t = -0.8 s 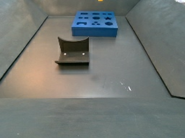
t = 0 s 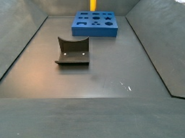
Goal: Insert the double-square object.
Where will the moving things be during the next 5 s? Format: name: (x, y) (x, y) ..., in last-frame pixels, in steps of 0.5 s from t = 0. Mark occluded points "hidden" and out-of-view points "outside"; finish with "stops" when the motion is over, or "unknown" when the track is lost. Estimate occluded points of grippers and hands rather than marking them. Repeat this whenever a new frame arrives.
yellow double-square peg: (93, 5) (90, 6) (87, 6) (85, 7) (84, 8) stops

